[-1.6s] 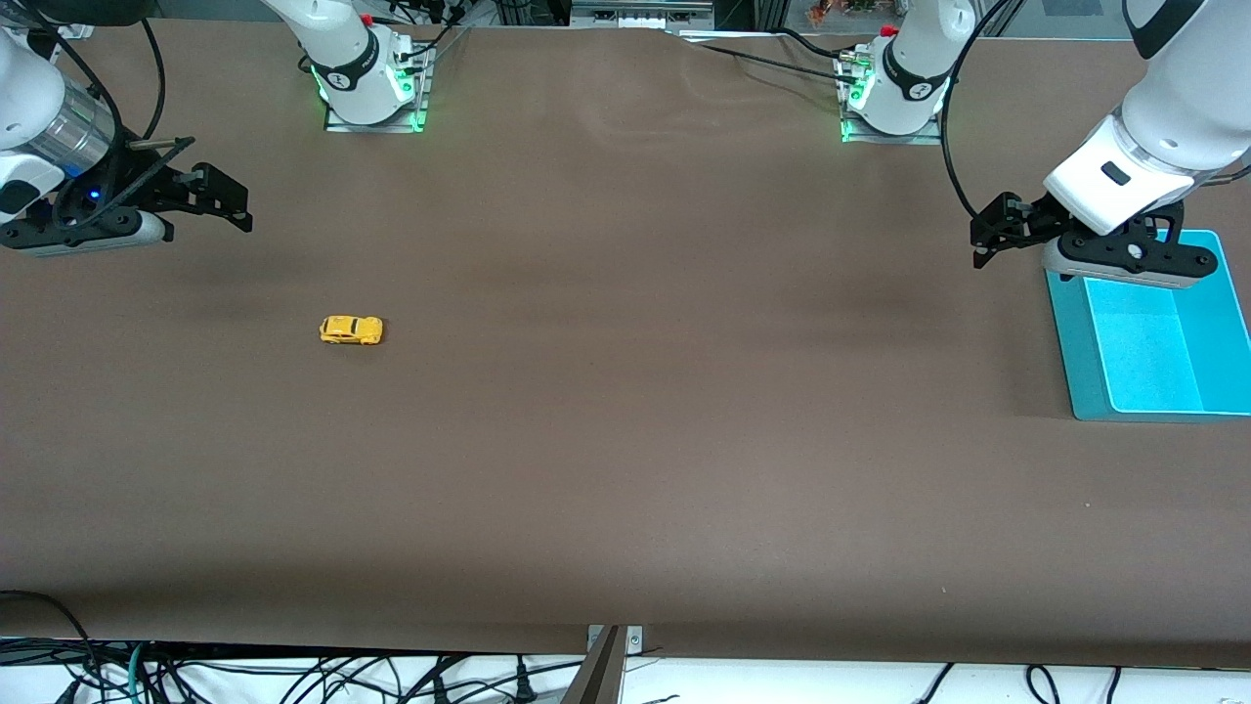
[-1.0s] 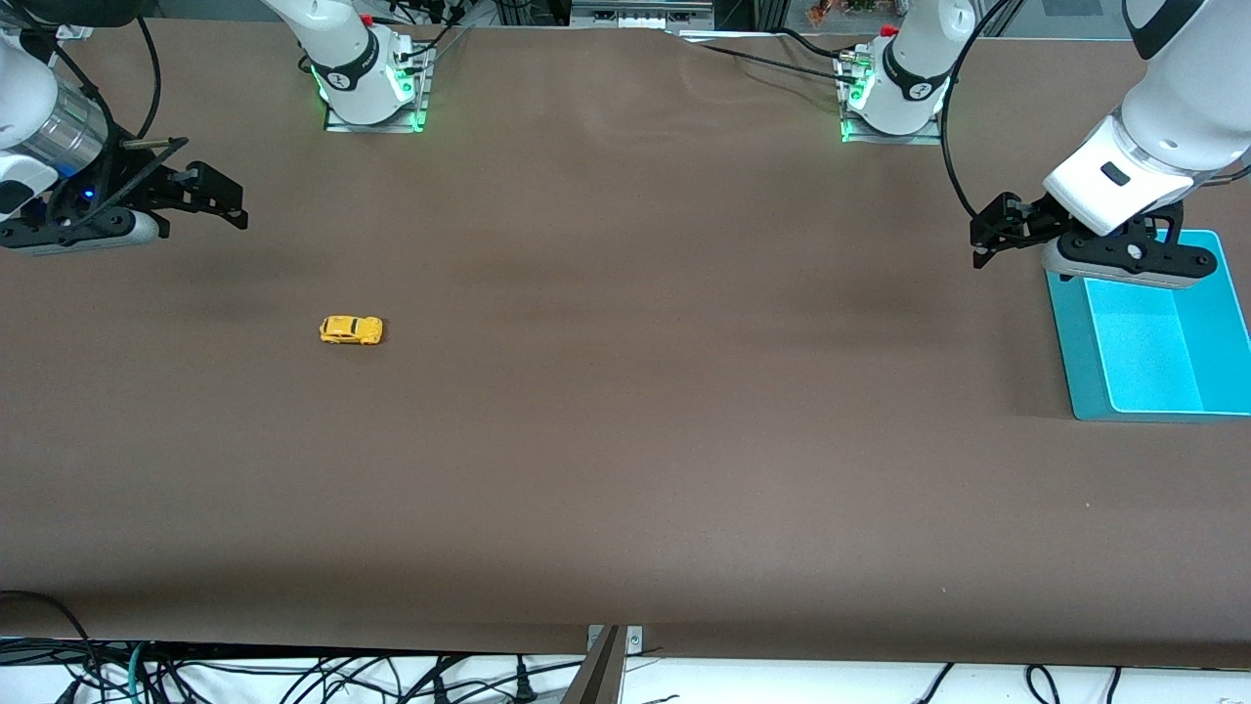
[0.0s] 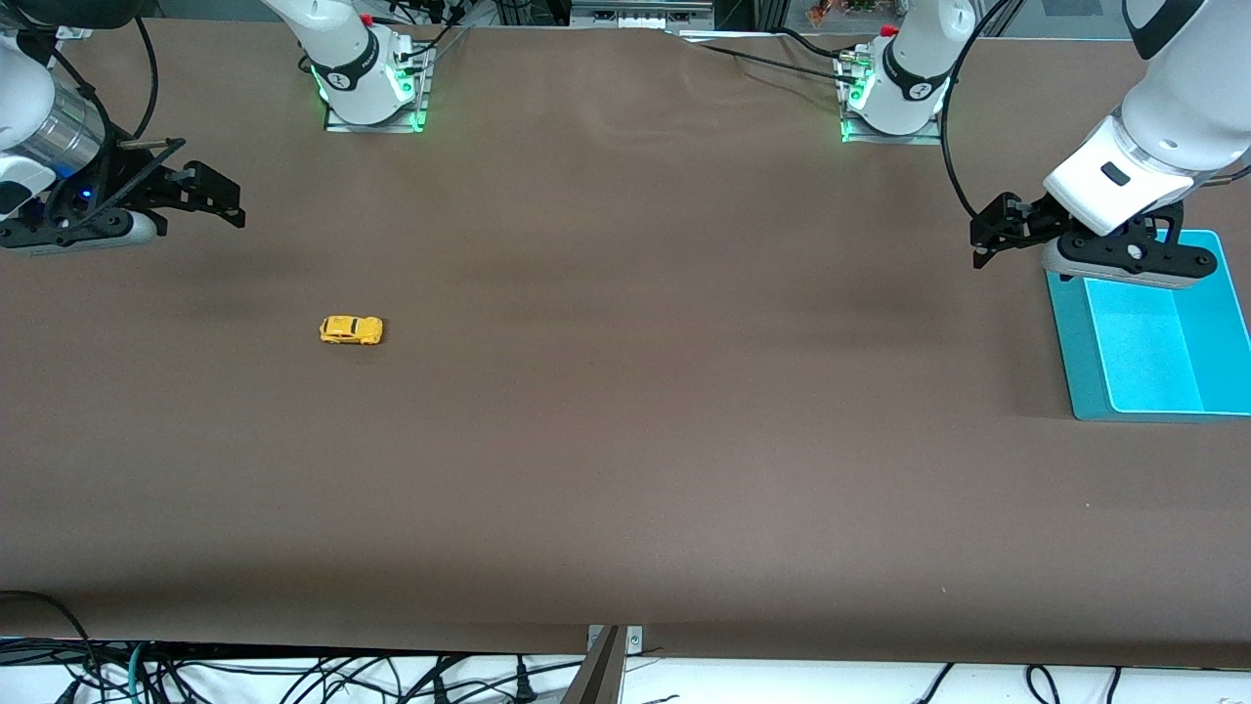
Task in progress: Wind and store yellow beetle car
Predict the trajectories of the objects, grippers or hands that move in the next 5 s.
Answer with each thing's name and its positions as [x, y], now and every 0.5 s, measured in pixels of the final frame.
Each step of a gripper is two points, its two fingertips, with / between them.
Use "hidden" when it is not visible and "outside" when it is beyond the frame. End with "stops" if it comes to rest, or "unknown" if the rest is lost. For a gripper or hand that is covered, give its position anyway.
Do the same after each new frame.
yellow beetle toy car: [352, 330] [352, 330] [352, 330] [352, 330] [352, 330] [352, 330] [352, 330] [352, 330] [358, 332] [371, 334] [384, 337]
robot's right gripper: [167, 228]/[238, 220] [171, 228]/[241, 221] [174, 229]/[244, 222] [190, 244]/[257, 237] [234, 272]/[294, 255] [297, 303]/[337, 262] [324, 345]/[339, 297] [336, 347]/[345, 310] [343, 340]/[347, 319] [379, 347]/[381, 325] [385, 349]/[387, 328]

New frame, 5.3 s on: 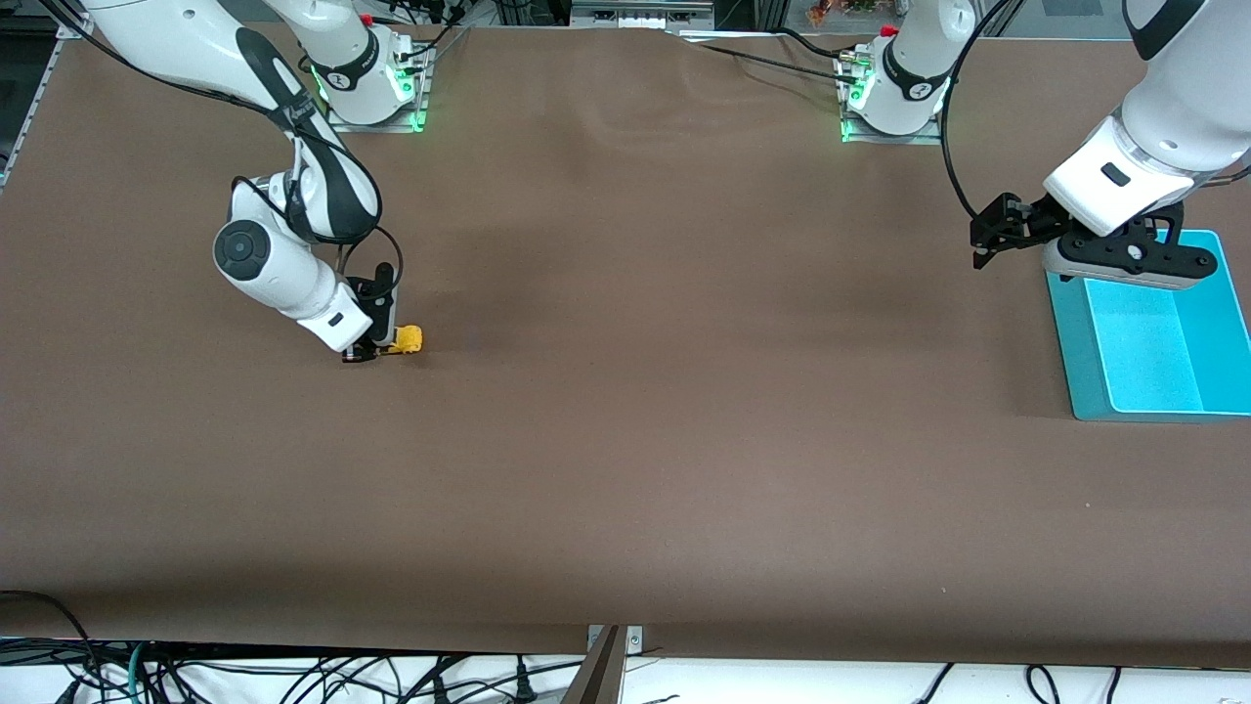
yellow beetle toy car: [391, 338] [341, 340] [291, 342] [323, 341] [379, 340] [607, 337] [752, 332] [878, 327] [1004, 322] [1022, 321] [1022, 321]
robot's left gripper: [980, 261]/[1058, 272] [980, 261]/[1058, 272] [980, 261]/[1058, 272] [980, 261]/[1058, 272] [980, 261]/[1058, 272] [981, 261]/[1059, 272] [981, 261]/[1060, 272] [981, 261]/[1060, 272] [984, 261]/[1060, 271] [990, 247]/[1061, 265] [1044, 251]/[1105, 287]
robot's right gripper: [381, 349]/[383, 329] [326, 353]/[328, 332] [267, 351]/[271, 331] [269, 352]/[273, 330] [276, 376]/[282, 324] [196, 363]/[227, 306] [143, 293]/[208, 250] [152, 246]/[225, 228] [150, 225]/[223, 215] [143, 225]/[216, 215] [129, 221]/[205, 213]

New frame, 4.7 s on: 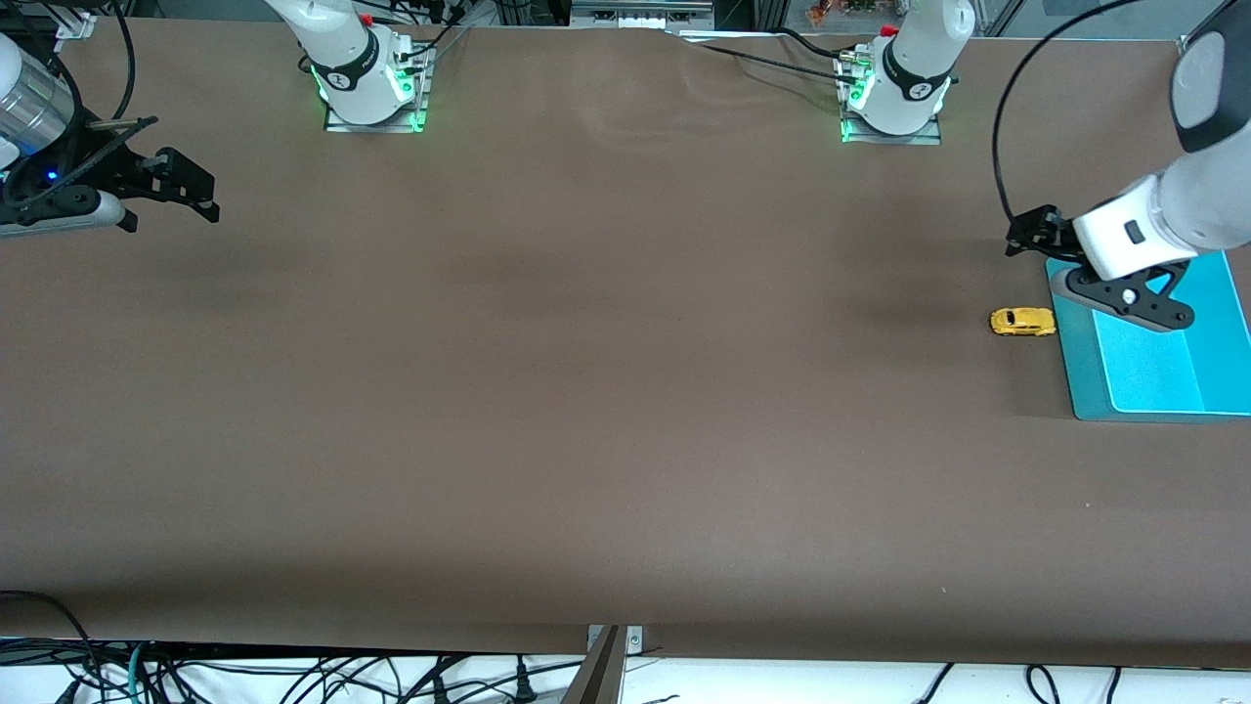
yellow beetle toy car: [1022, 321] [1022, 321] [1022, 321] [1022, 321] [1022, 321] [1022, 321] [1022, 320] [1024, 318] [1041, 311] [1073, 309] [1124, 313]
robot's left gripper: [1014, 248]/[1081, 274] [1052, 249]/[1104, 294] [1061, 262]/[1094, 314] [1031, 264]/[1055, 311] [1022, 278]/[1037, 325] [1016, 295]/[1025, 341] [1016, 299]/[1025, 339] [1016, 309]/[1021, 331] [1013, 302]/[1016, 327] [1087, 292]/[1092, 320] [1146, 290]/[1150, 316]
robot's right gripper: [137, 225]/[212, 216] [121, 211]/[198, 203] [124, 213]/[200, 205] [123, 213]/[199, 205] [122, 213]/[199, 205] [122, 213]/[199, 205] [123, 215]/[199, 207] [112, 219]/[188, 212] [88, 215]/[165, 210] stops

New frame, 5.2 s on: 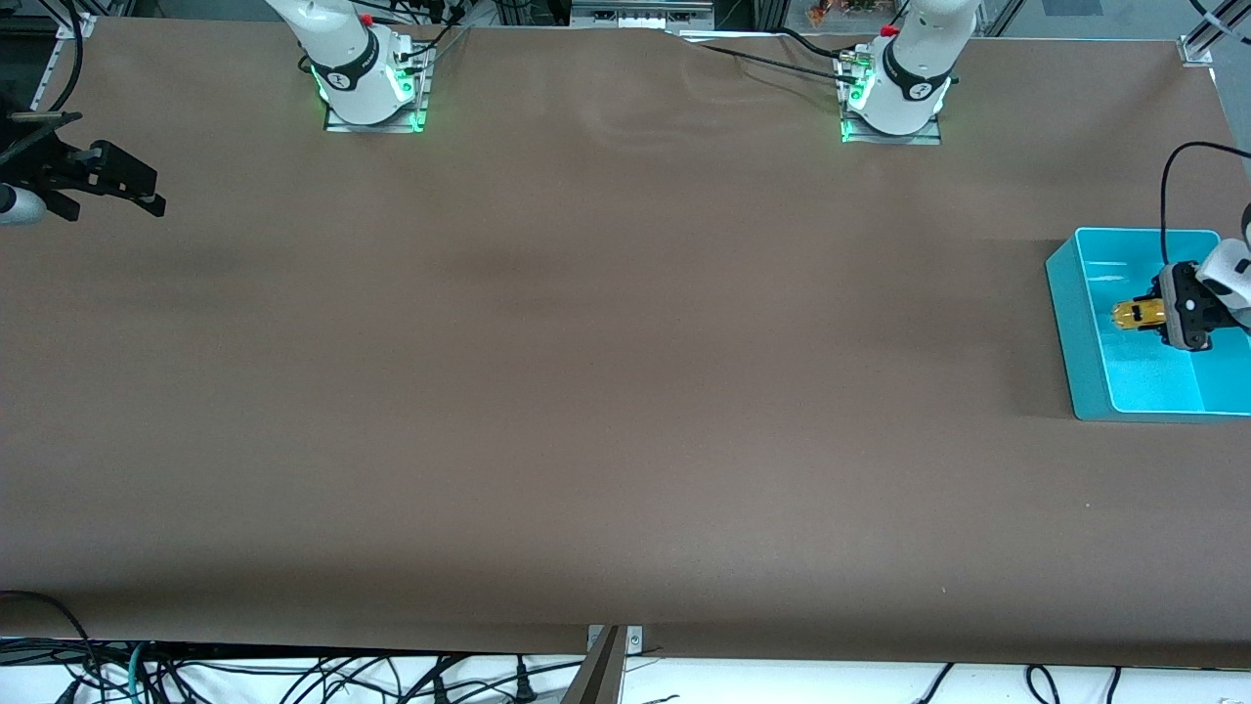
robot's left gripper: [1141, 302]/[1145, 326] [1129, 306]/[1133, 340] [1167, 309]/[1177, 361] [1179, 314]/[1195, 375] [1061, 330]/[1092, 387] [948, 316]/[999, 357] [983, 288]/[1058, 311] [983, 274]/[1060, 284] [988, 274]/[1064, 283] stops

